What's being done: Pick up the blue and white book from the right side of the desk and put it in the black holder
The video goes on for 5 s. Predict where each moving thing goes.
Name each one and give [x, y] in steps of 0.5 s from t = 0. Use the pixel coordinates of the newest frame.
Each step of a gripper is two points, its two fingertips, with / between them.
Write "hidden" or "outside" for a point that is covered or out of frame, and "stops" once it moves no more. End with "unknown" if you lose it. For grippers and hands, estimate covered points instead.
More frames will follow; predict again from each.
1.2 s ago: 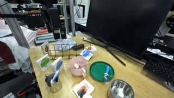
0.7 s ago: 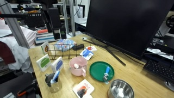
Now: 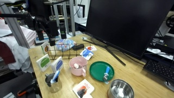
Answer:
white book with dark blue oval: [57, 66] [57, 66] [57, 66] [57, 66] [57, 66] [57, 66] [57, 66] [59, 65] [60, 58] [62, 52] [63, 46]
gripper: [54, 45]/[43, 40] [52, 48]/[39, 43] [49, 50]/[37, 46] [51, 56]/[39, 53] [57, 59]/[46, 56] [61, 63]/[51, 60] [62, 66]/[55, 64] [62, 65]/[60, 65] [62, 59]/[61, 59] [64, 47]/[62, 47] [65, 42]/[63, 42]

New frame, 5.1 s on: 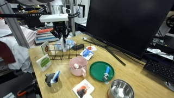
white book with dark blue oval: [63, 44] [65, 44] [68, 44] [70, 46] [70, 48] [70, 51] [70, 53] stops
gripper: [65, 42]/[63, 43] [64, 44]/[62, 44] [69, 44]/[67, 44] [71, 45]/[70, 45] [72, 49]/[70, 49] [71, 51]/[70, 51] [72, 53]/[69, 53] [75, 51]/[67, 51] [75, 46]/[64, 47] [71, 46]/[60, 46] [71, 46]/[60, 46]

